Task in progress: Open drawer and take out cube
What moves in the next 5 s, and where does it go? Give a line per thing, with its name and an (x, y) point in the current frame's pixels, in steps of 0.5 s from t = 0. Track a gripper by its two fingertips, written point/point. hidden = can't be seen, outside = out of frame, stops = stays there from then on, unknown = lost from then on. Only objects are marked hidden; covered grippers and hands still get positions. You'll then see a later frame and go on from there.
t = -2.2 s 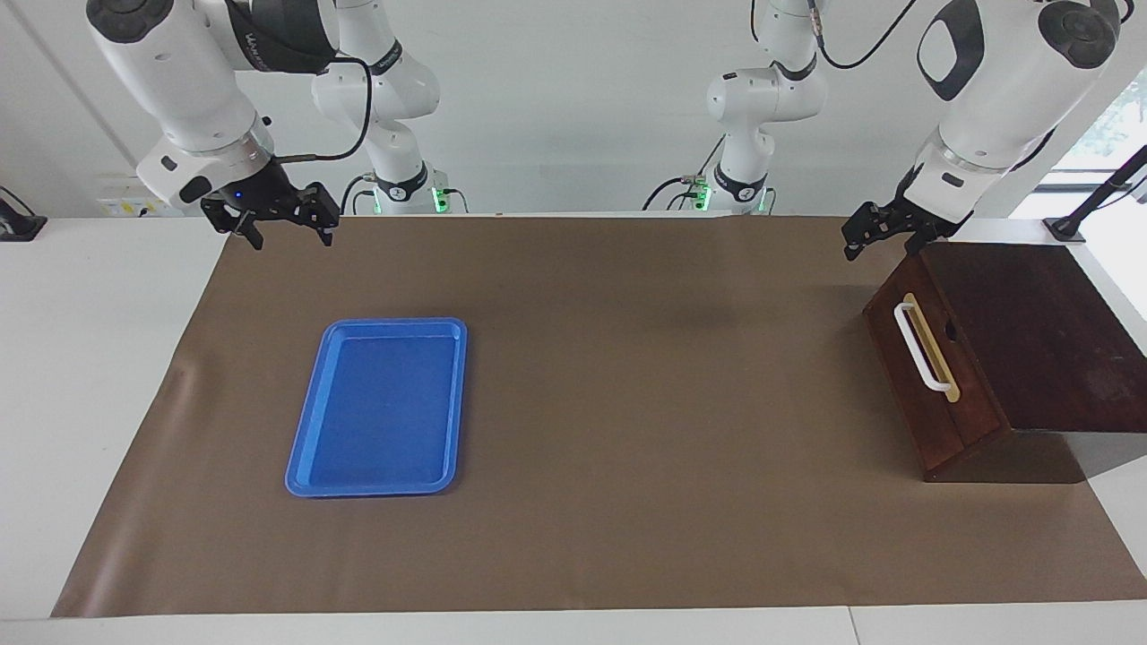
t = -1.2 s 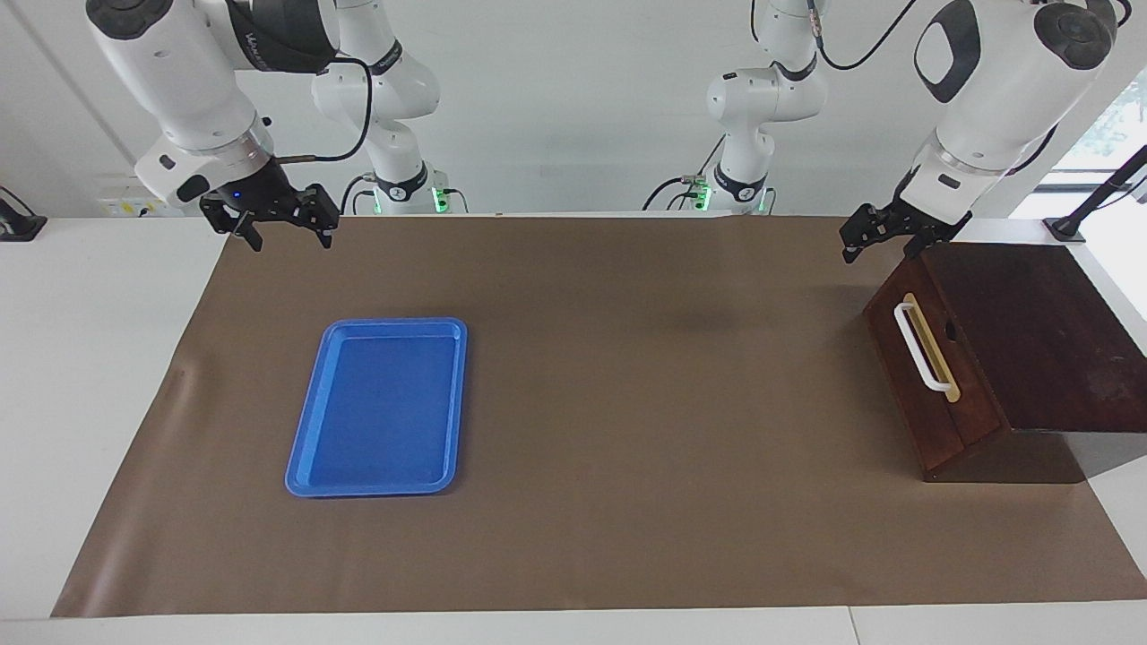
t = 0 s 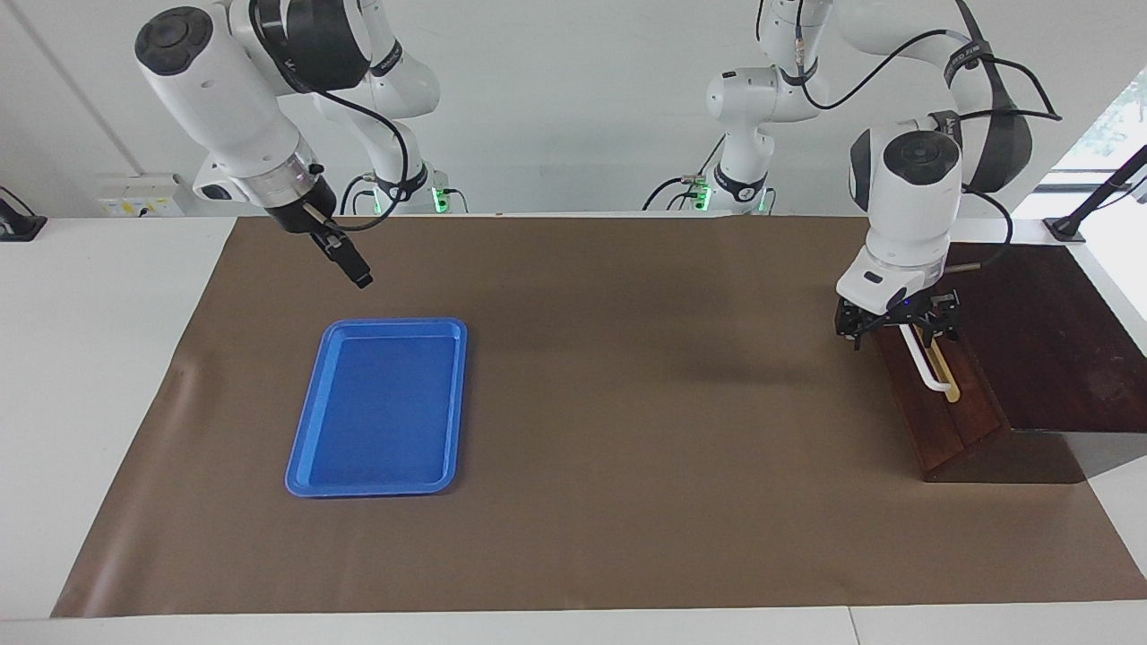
wooden drawer with white handle: (989, 353) (989, 353) (989, 353) (974, 353) (937, 353) (910, 353) stops
robot's left gripper: (858, 345)/(922, 341) (866, 359)/(927, 353) (870, 367)/(928, 360) (857, 380)/(913, 374) (787, 383)/(843, 379) (779, 382)/(835, 377) (800, 362)/(859, 351) (882, 359)/(916, 327) (925, 367)/(916, 322) (917, 361)/(901, 316) (916, 365)/(898, 321)
robot's right gripper: (333, 247)/(364, 282) (391, 277)/(408, 320) (429, 289)/(432, 336) (463, 296)/(465, 343) (491, 295)/(493, 341) (504, 296)/(507, 343) (516, 297)/(523, 341) (531, 303)/(541, 346) stops

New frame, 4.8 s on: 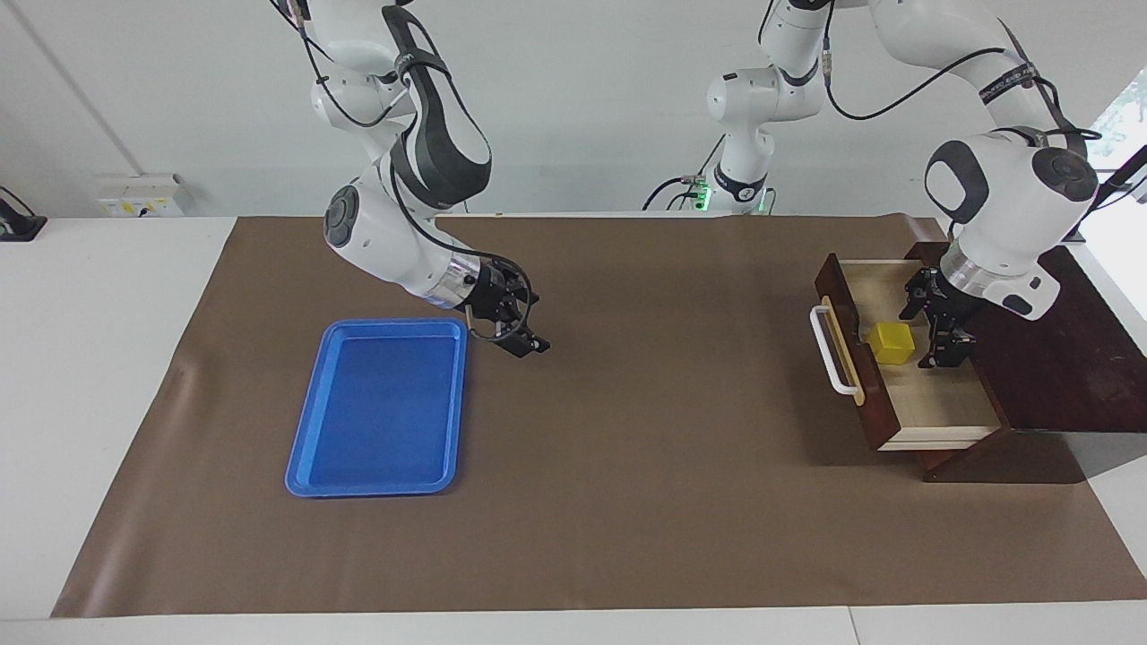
yellow cube: (891, 342) (892, 343) (893, 343) (896, 339) (890, 309) (794, 306) (701, 298) (669, 314) (667, 328) (654, 323) (647, 321)
robot's left gripper: (922, 364)/(904, 320) (913, 365)/(897, 323) (908, 360)/(897, 335) (917, 359)/(905, 333) (915, 326)/(903, 298) (815, 324)/(803, 296) (718, 312)/(708, 286) (689, 330)/(680, 304) (688, 345)/(677, 319) (675, 341)/(665, 314) (667, 338)/(658, 312)
robot's right gripper: (535, 304)/(545, 347) (535, 305)/(544, 348) (534, 305)/(544, 348) (534, 305)/(544, 349) (534, 305)/(544, 349) (536, 305)/(544, 349) (575, 300)/(583, 344) (602, 305)/(611, 352) (613, 303)/(624, 348) stops

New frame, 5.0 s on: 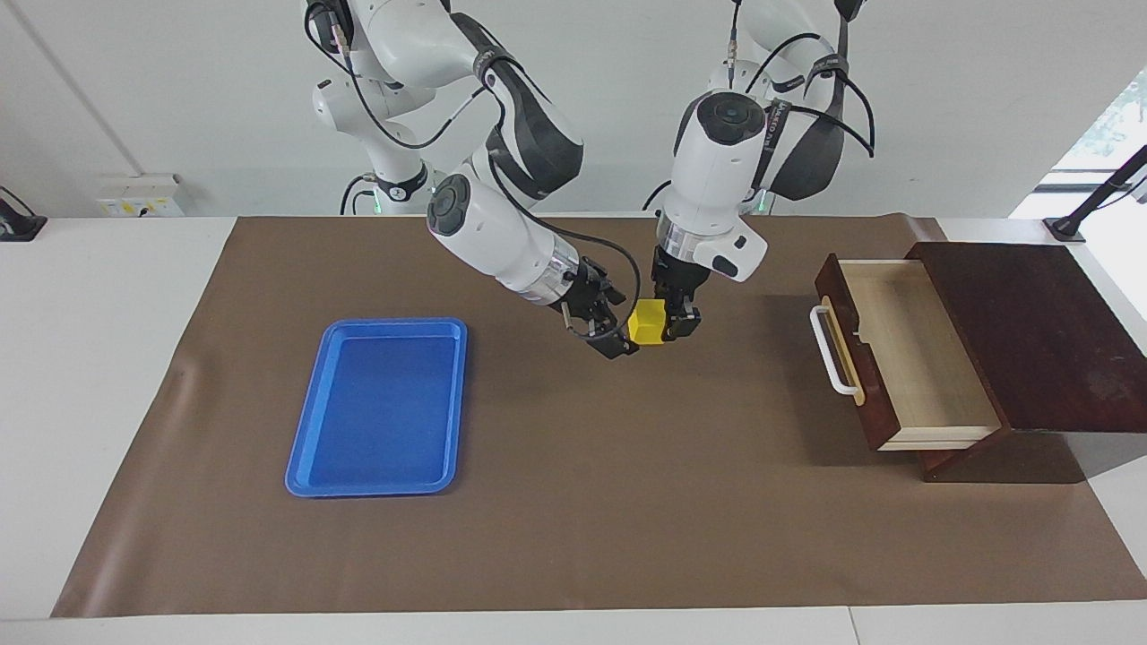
wooden drawer with white handle: (910, 353) (910, 353) (910, 353) (910, 353) (910, 353) (912, 352) (916, 349) (933, 349) (988, 353) stops
yellow cube: (647, 321) (646, 321) (646, 321) (645, 321) (637, 325) (560, 341) (392, 373) (374, 378) (378, 383) stops
robot's left gripper: (667, 338)/(658, 312) (667, 338)/(658, 312) (666, 338)/(657, 312) (664, 337)/(655, 312) (706, 350)/(686, 305) (795, 363)/(779, 315) (865, 369)/(850, 323) (913, 367)/(896, 322) (955, 362)/(935, 318) (952, 352)/(940, 307) (902, 288)/(931, 255)
robot's right gripper: (621, 304)/(633, 350) (630, 298)/(642, 343) (634, 305)/(643, 340) (634, 313)/(641, 339) (633, 314)/(640, 340) (564, 328)/(569, 356) (393, 362)/(390, 391) (378, 371)/(375, 398) (380, 378)/(376, 404) stops

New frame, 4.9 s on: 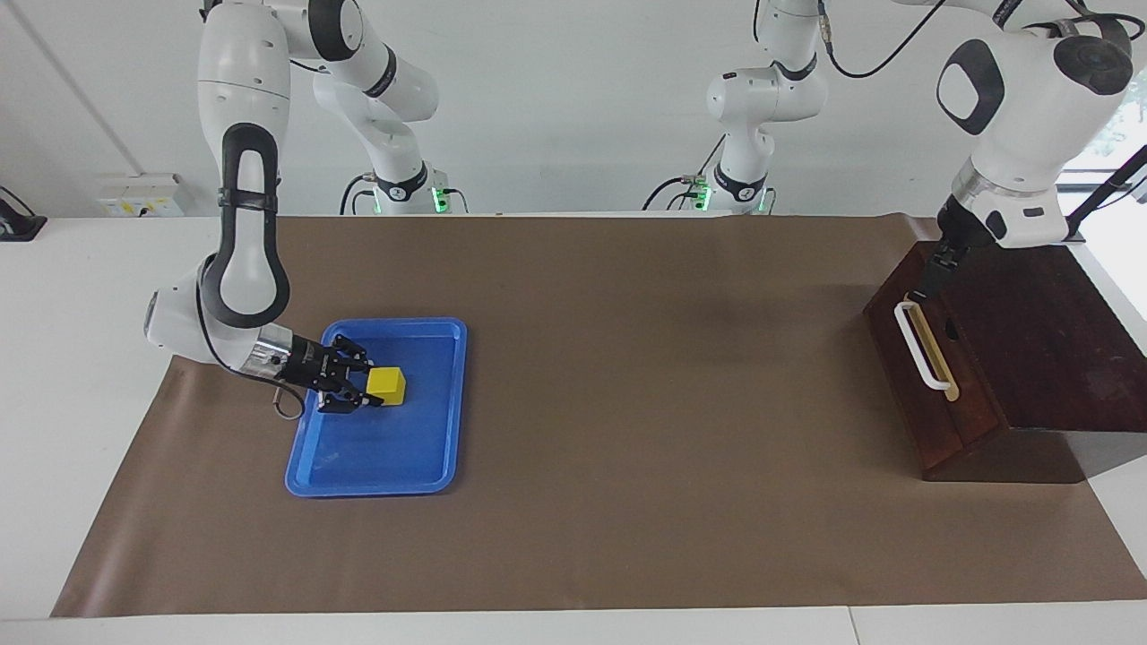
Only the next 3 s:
robot's left gripper: (916, 299)/(937, 261) (859, 270)/(908, 253) (846, 258)/(898, 247) (841, 246)/(895, 238) (847, 249)/(900, 241) (849, 253)/(903, 245) (851, 261)/(906, 254)
robot's right gripper: (384, 377)/(382, 402) (383, 368)/(379, 408) (375, 337)/(379, 378) (348, 282)/(372, 316) (293, 240)/(345, 256) (271, 245)/(332, 247) (263, 243)/(327, 241)

